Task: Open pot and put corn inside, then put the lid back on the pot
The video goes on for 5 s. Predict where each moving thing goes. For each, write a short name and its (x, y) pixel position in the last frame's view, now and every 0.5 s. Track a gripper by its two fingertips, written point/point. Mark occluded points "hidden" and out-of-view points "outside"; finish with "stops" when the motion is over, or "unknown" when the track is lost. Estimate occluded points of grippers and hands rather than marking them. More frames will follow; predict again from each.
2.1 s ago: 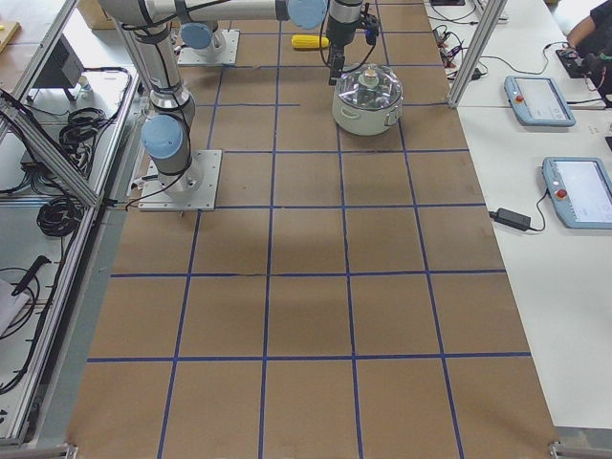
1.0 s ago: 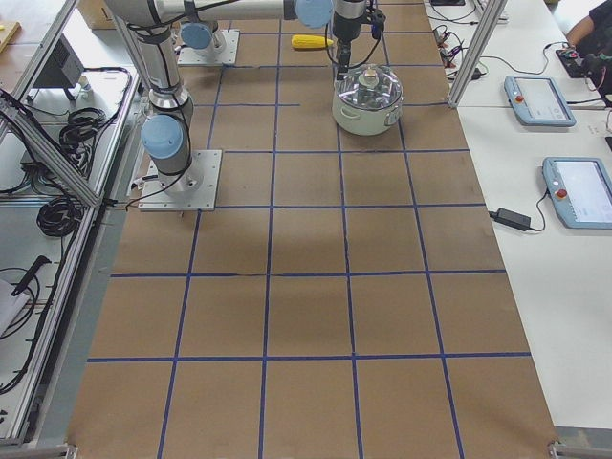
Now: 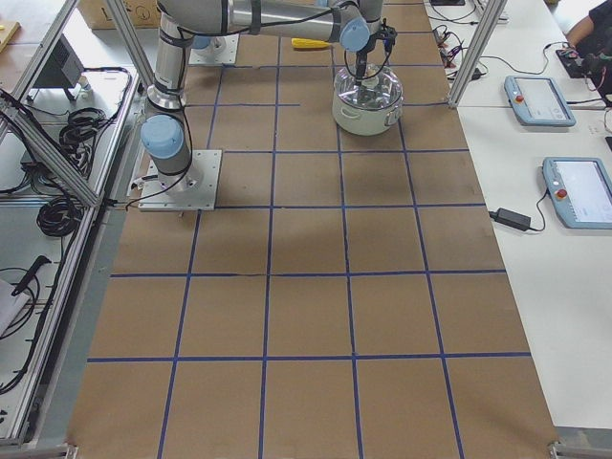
glass pot lid: (368, 85) (368, 85) (368, 85) (368, 85) (368, 83) (367, 74) (360, 73) (347, 81) (336, 89) stops
robot's left gripper: outside outside outside outside outside outside outside outside (314, 14)/(315, 25) (314, 30)/(314, 41) (309, 35)/(309, 45)
robot's right gripper: (359, 68)/(358, 85) (365, 69)/(364, 85) (366, 70)/(365, 86) (368, 70)/(367, 83) (369, 72)/(368, 82) (368, 64)/(368, 73) (368, 49)/(368, 59) (357, 57)/(358, 68) (339, 72)/(339, 83) stops

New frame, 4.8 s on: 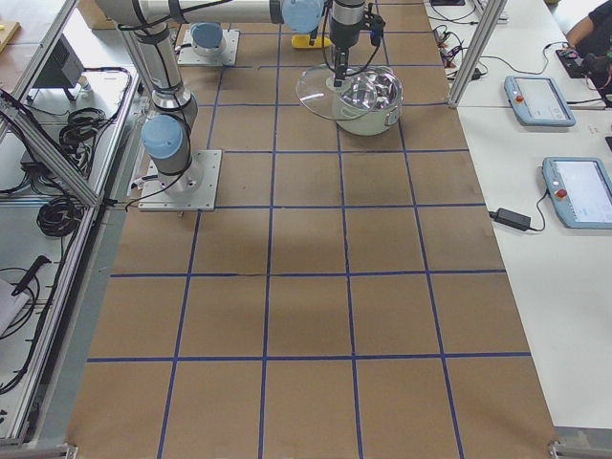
glass pot lid: (335, 91) (336, 92) (336, 93) (338, 95) (340, 95) (340, 96) (340, 96) (340, 96) (342, 94) (344, 91) (350, 84)
yellow corn cob: (312, 42) (312, 42) (314, 38) (322, 27) (343, 31) (364, 36) (370, 53) (375, 69) (374, 84) (367, 97) (365, 101)
robot's left gripper: (311, 33)/(312, 43) (307, 37)/(307, 48) (309, 40)/(309, 45) (323, 28)/(323, 31) (344, 24)/(345, 27) (363, 40)/(365, 43) (369, 63)/(370, 66) (369, 73)/(369, 77) (367, 77)/(368, 87) (368, 50)/(370, 64) (351, 6)/(352, 18)
robot's right gripper: (338, 75)/(338, 86) (338, 75)/(338, 86) (338, 77)/(338, 88) (341, 79)/(341, 90) (342, 79)/(342, 90) (342, 79)/(342, 90) (342, 79)/(342, 90) (342, 79)/(343, 90) (342, 79)/(343, 90) (344, 76)/(344, 87) (350, 67)/(351, 78)

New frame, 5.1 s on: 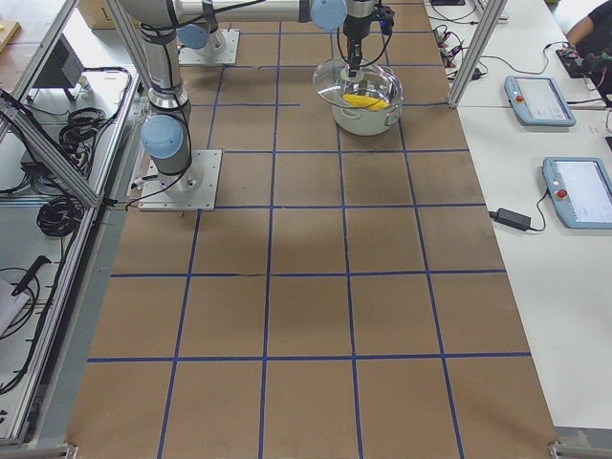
glass pot lid: (351, 82) (357, 83) (363, 84) (367, 84) stops
robot's left gripper: outside/(348, 11) outside stops
robot's right gripper: (351, 66)/(352, 76) (364, 65)/(366, 75) (366, 71)/(369, 80) stops

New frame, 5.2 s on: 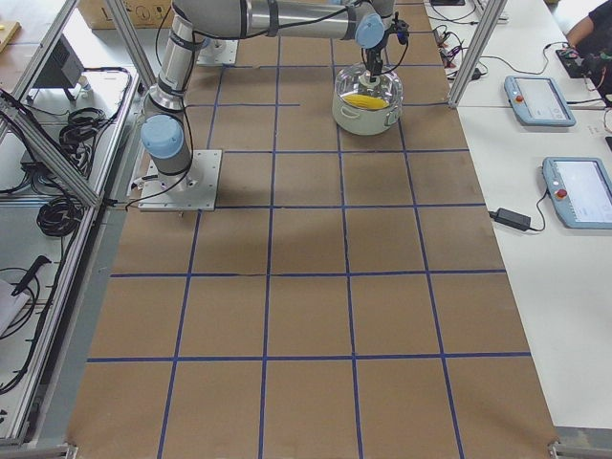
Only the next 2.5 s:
robot's right gripper: (369, 69)/(372, 81) (370, 70)/(373, 81) (371, 73)/(373, 81) (370, 71)/(374, 82) (378, 59)/(382, 72) (364, 53)/(367, 71)

